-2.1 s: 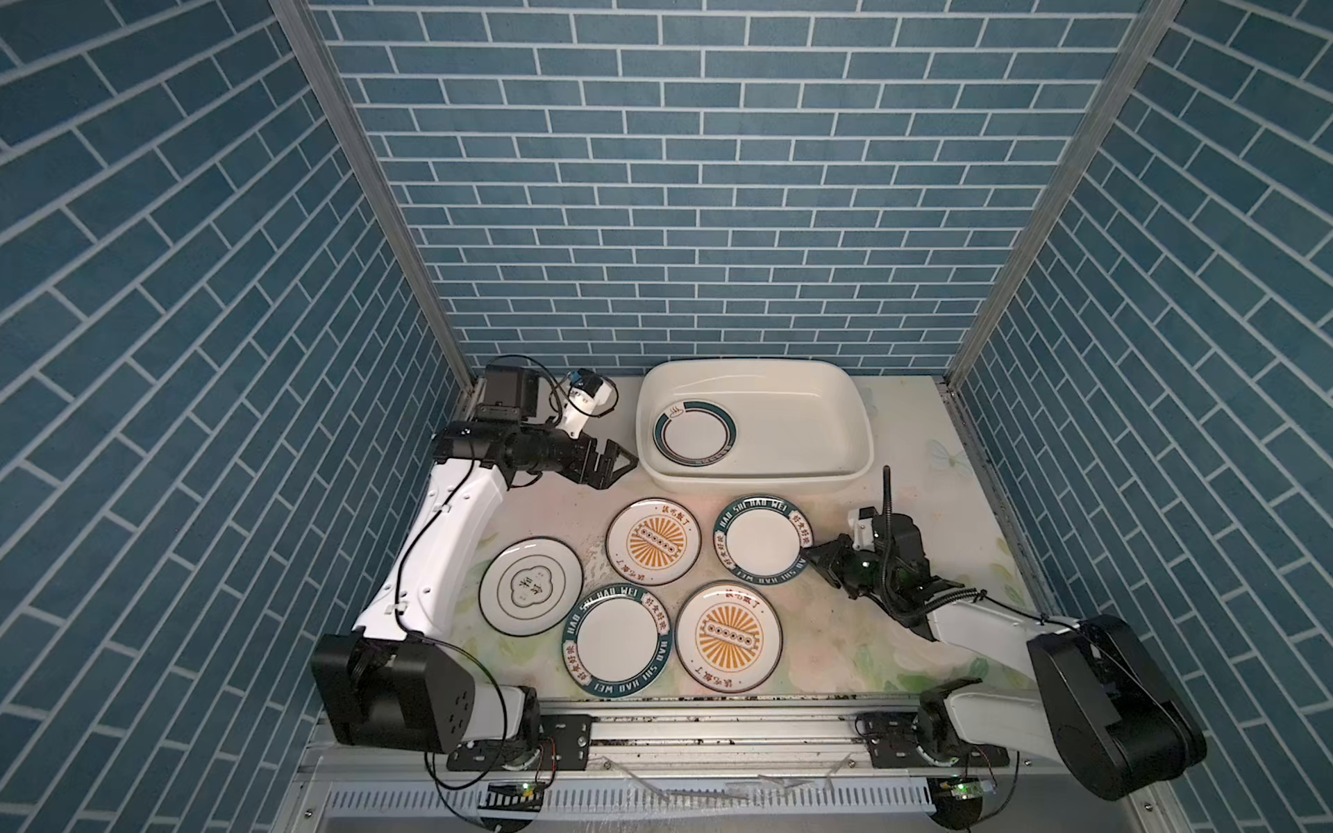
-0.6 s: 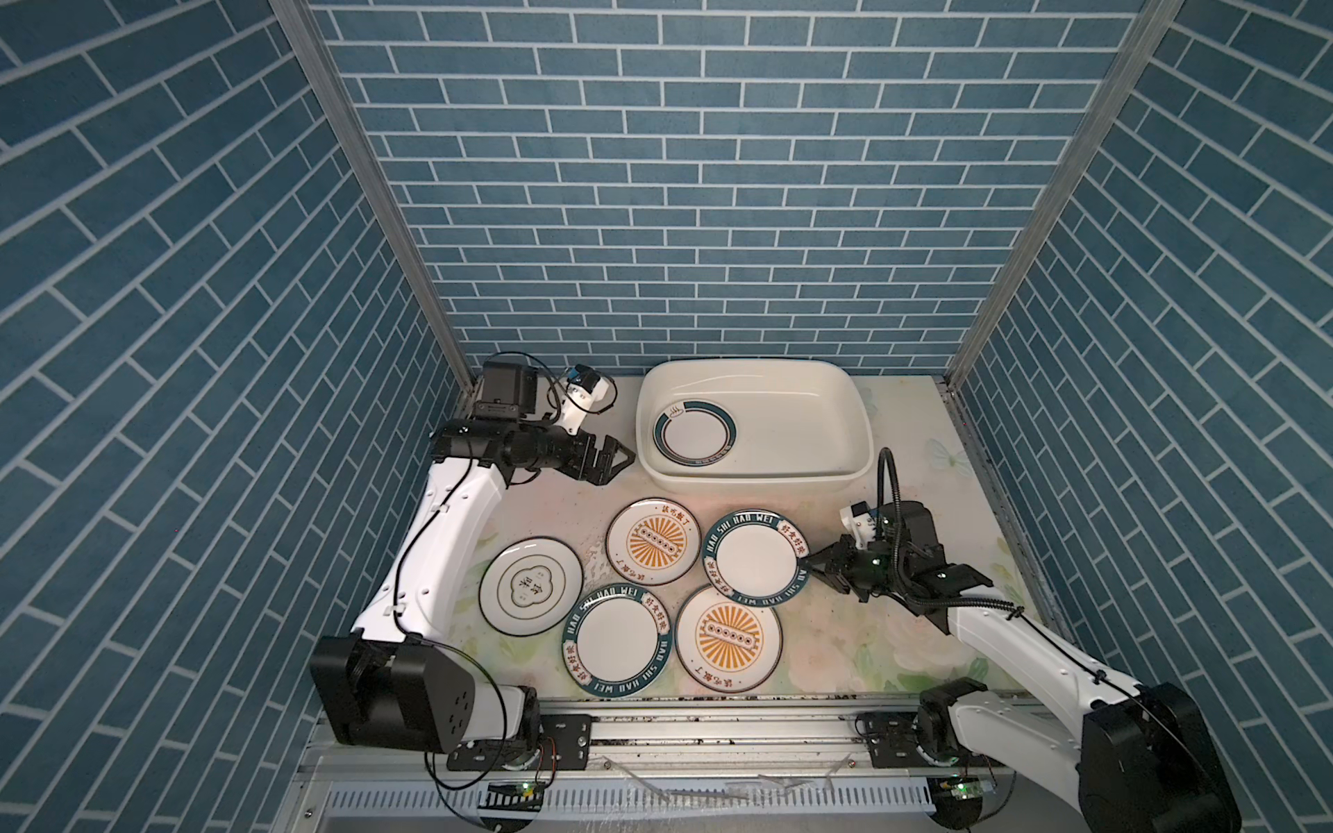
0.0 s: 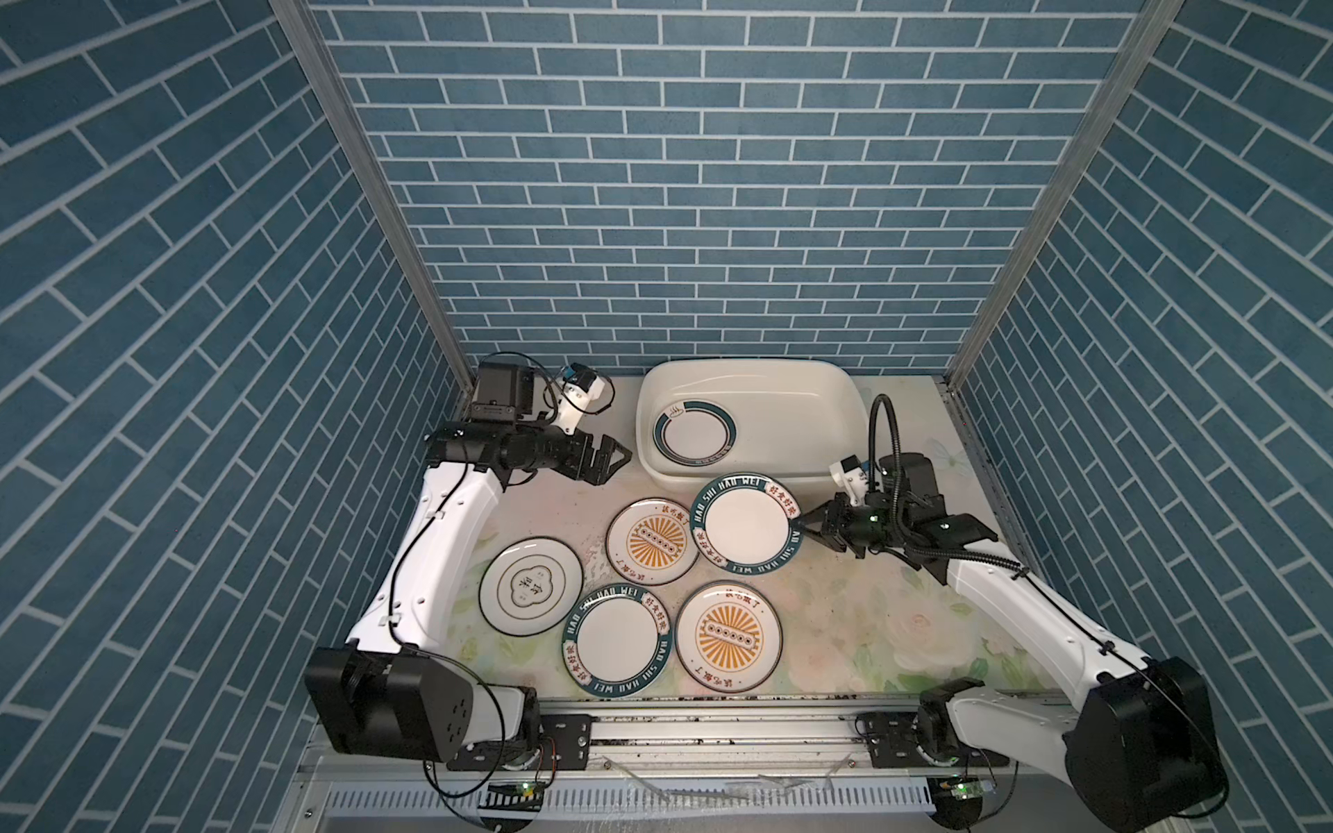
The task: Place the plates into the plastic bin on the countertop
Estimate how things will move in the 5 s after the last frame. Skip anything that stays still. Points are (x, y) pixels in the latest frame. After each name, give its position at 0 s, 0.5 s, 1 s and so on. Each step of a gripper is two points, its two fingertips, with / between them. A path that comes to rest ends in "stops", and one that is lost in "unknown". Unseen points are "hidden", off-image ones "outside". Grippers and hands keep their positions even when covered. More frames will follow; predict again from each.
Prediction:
green-rimmed plate: (746, 525) (721, 458) (710, 423) (709, 424) (707, 425) (701, 428) stops
robot's right gripper: (794, 524)/(795, 525) (765, 455)/(766, 456) (747, 422)/(748, 422) (743, 428)/(744, 429) (739, 424)/(740, 425) (732, 426)/(733, 426) (731, 427)/(734, 430) (734, 431)/(739, 434) (734, 428)/(739, 431) (754, 404)/(763, 408) (809, 438)/(822, 442)

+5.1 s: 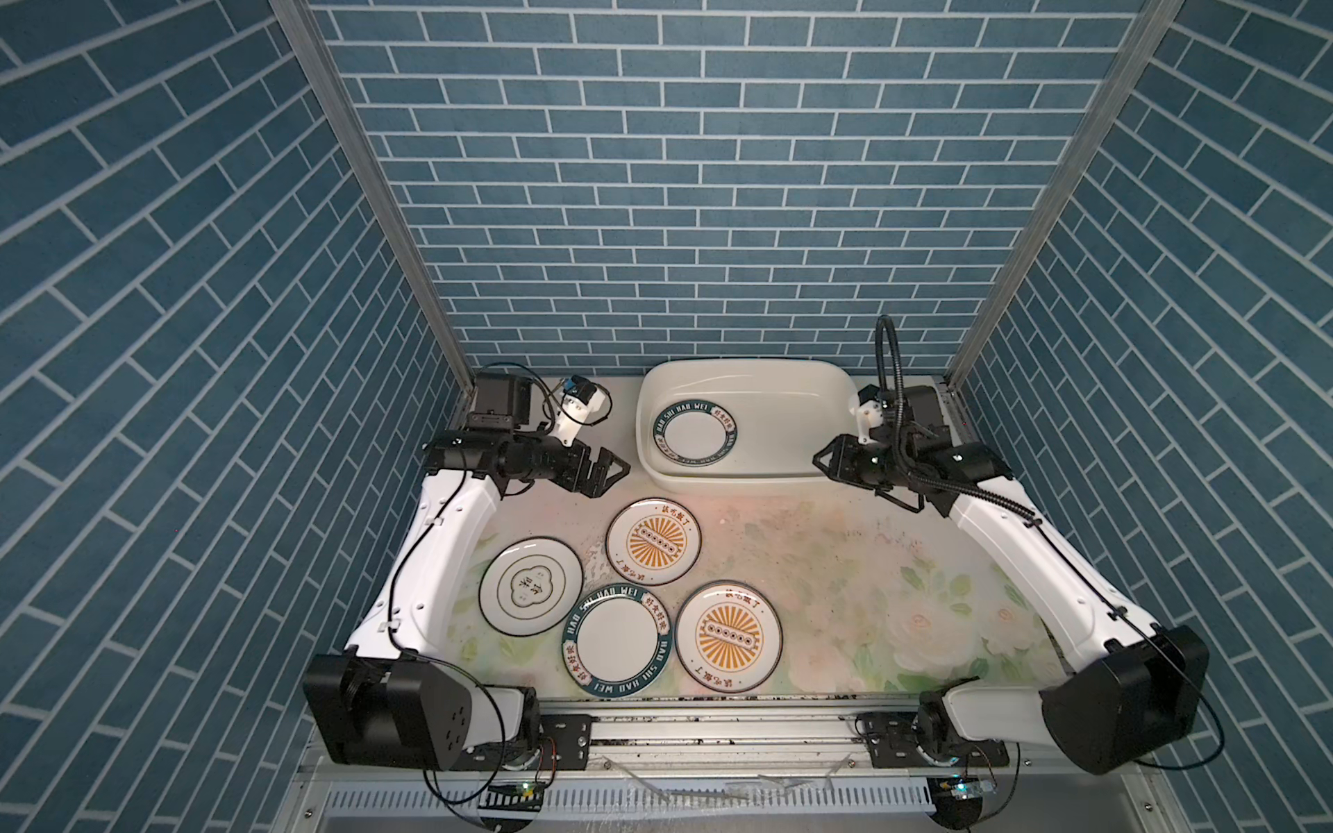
robot's right gripper: (816, 458)/(829, 462) (835, 504)/(854, 509) (841, 533)/(859, 538) (836, 589)/(853, 596) (810, 623)/(827, 631) (802, 624)/(818, 631) (807, 633)/(824, 640) (790, 639)/(806, 646) (779, 635)/(793, 642) (774, 629)/(786, 635) (770, 626)/(780, 630)

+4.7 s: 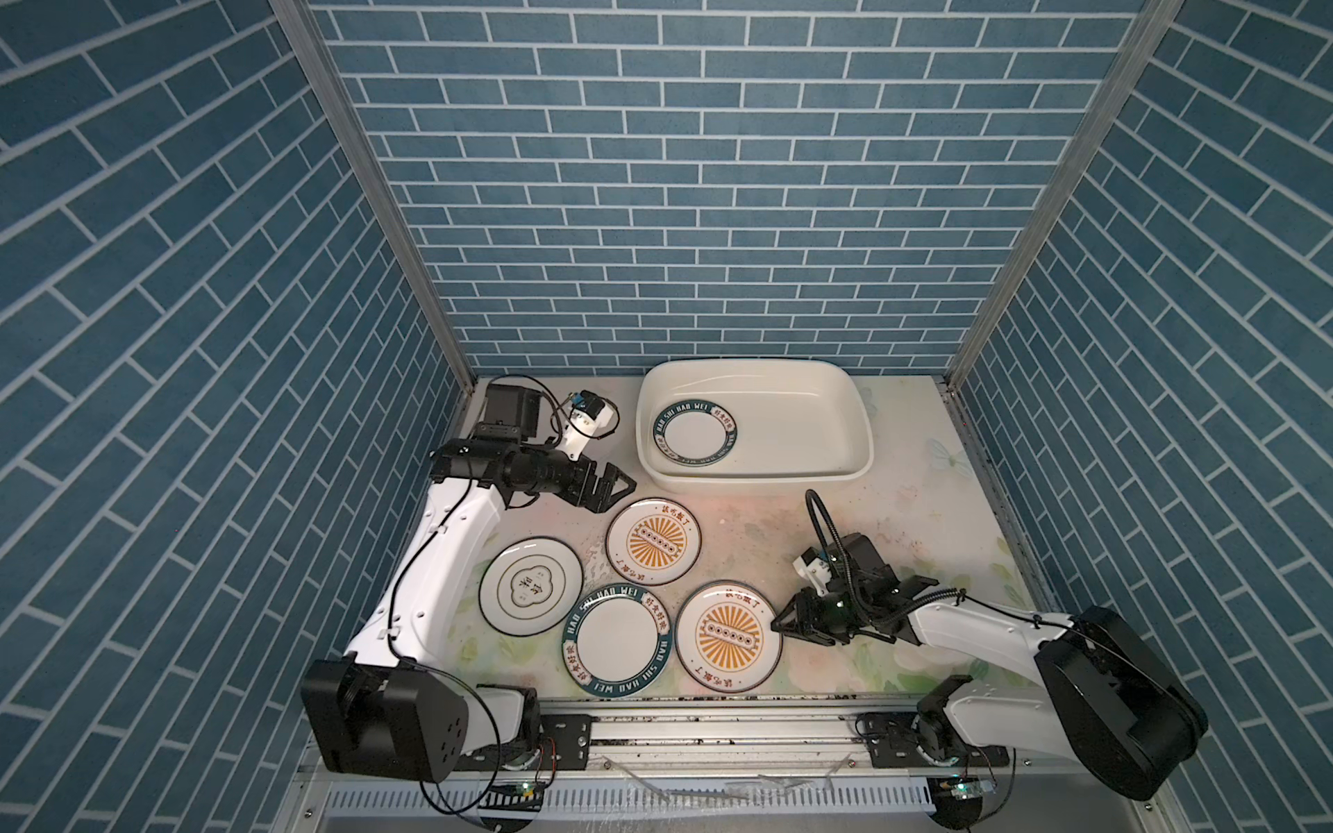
orange sunburst plate: (729, 635) (729, 635) (729, 635) (729, 635) (731, 633) (733, 631) (740, 630) (744, 623) (739, 611) (734, 598) (730, 580)
robot's right gripper: (772, 628)/(784, 633) (769, 625)/(778, 628) (768, 624)/(777, 628) (769, 625)/(775, 627) (775, 625)/(777, 626) (777, 621)/(778, 621) (786, 622)/(787, 623) (790, 618)/(791, 618) (786, 604)/(787, 605) (782, 590)/(783, 590) (778, 572)/(779, 573)

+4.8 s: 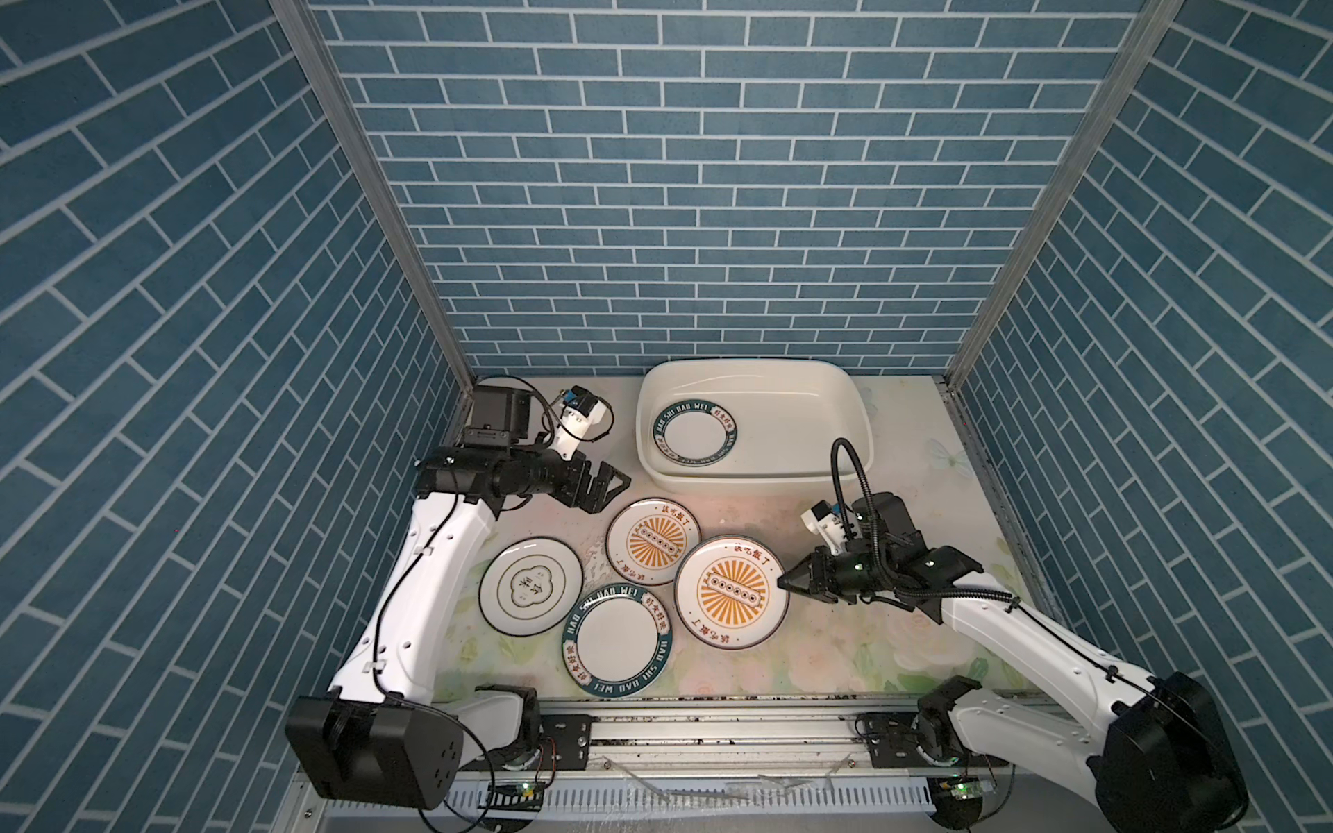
orange sunburst plate: (731, 591) (728, 567) (725, 544) (733, 487) (750, 438) (775, 421) (793, 424) stops
robot's right gripper: (780, 582)/(781, 583) (776, 562)/(777, 562) (773, 535)/(774, 536) (774, 485)/(775, 486) (795, 437)/(796, 438) (814, 423)/(815, 424) (829, 426)/(830, 427) (832, 424)/(833, 425) (822, 427)/(823, 428) stops

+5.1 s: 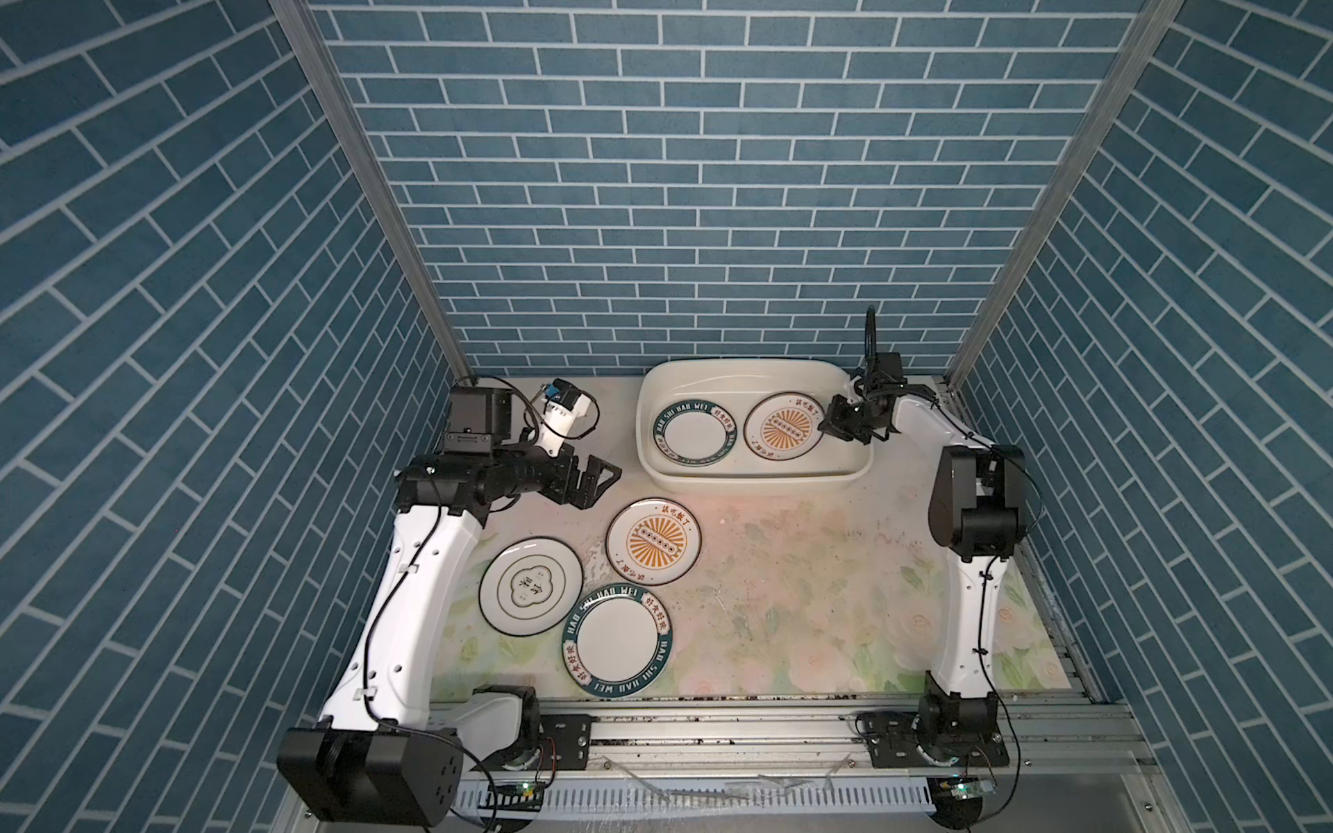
orange sunburst plate: (654, 541) (654, 541) (654, 541) (654, 541) (654, 541) (654, 541) (654, 541) (654, 541) (659, 541) (681, 544) (710, 549)
robot's left gripper: (574, 452)/(619, 473) (575, 452)/(619, 473) (577, 451)/(621, 472) (575, 449)/(620, 467) (564, 476)/(613, 475) (581, 509)/(624, 498) (592, 526)/(633, 512) (600, 529)/(641, 517) (610, 534)/(650, 523) (636, 542)/(675, 534) (661, 547)/(699, 543)
robot's right gripper: (819, 428)/(820, 429) (820, 432)/(823, 434) (819, 436)/(823, 438) (821, 435)/(826, 437) (839, 389)/(850, 393) (810, 526)/(823, 529) (797, 555)/(812, 560) (790, 549)/(804, 555) (787, 549)/(801, 555) (775, 554)/(789, 561) (765, 564)/(779, 572)

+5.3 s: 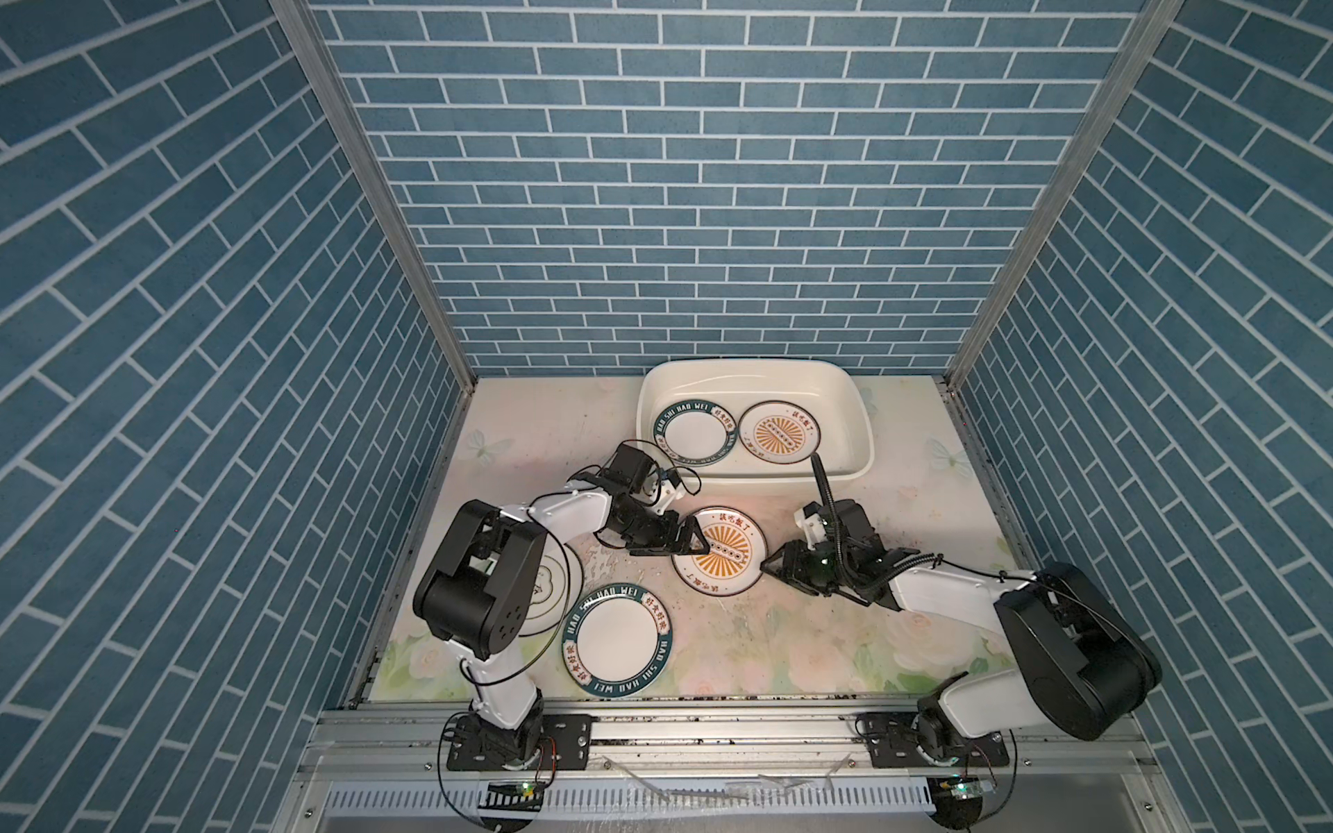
orange sunburst plate: (721, 550) (721, 550) (721, 551) (720, 552) (719, 552) (718, 556) (716, 566) (720, 563) (722, 544) (732, 485) (749, 434)
robot's left gripper: (671, 552)/(708, 551) (673, 553)/(709, 552) (674, 554)/(710, 553) (673, 555)/(710, 554) (668, 545)/(705, 551) (652, 509)/(690, 518) (616, 481)/(655, 485) (608, 471)/(649, 475) (591, 461)/(633, 464) (582, 456)/(625, 459) (580, 456)/(624, 462)
robot's right gripper: (761, 567)/(775, 574) (761, 567)/(770, 572) (757, 561)/(764, 564) (759, 558)/(761, 559) (757, 560)/(758, 560) (757, 561)/(758, 561) (757, 569)/(758, 570) (766, 572)/(767, 572) (765, 550)/(766, 551) (760, 492)/(761, 493) (796, 432)/(797, 433)

